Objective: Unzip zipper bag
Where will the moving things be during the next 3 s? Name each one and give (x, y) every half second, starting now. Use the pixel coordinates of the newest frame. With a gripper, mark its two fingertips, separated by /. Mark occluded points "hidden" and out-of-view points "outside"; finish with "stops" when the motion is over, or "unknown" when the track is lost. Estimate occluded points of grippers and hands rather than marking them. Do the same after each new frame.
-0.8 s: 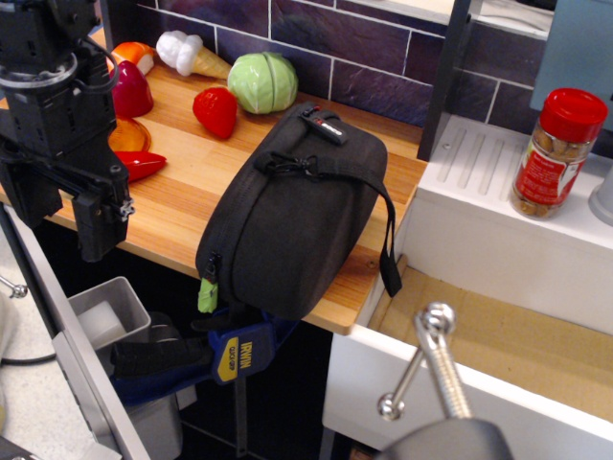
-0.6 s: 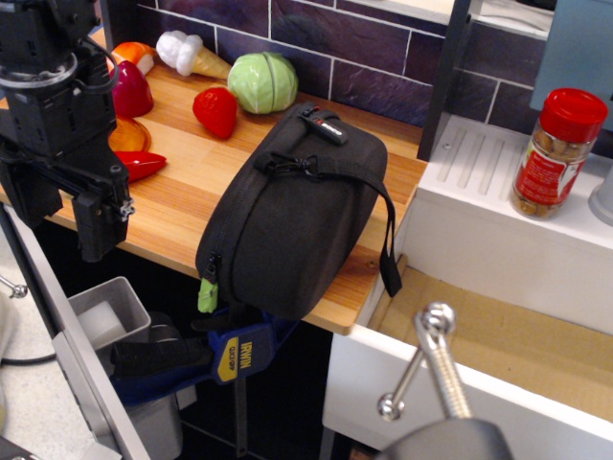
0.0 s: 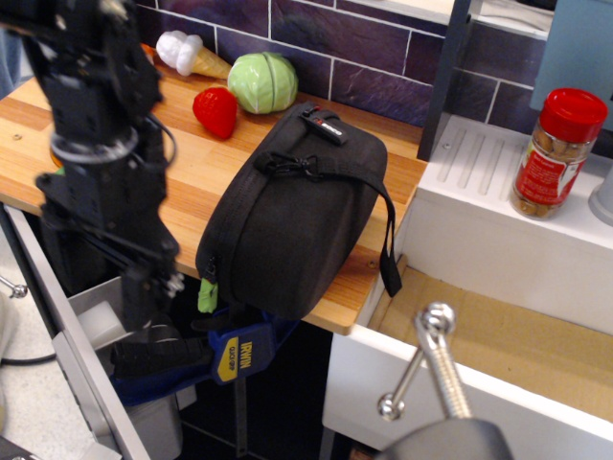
black robot gripper: (79, 290)/(137, 327) (138, 331)/(196, 372) (164, 321)/(205, 351) (190, 311)/(215, 329) (187, 299)/(205, 311) (185, 278)/(200, 286) (205, 245)/(220, 253)

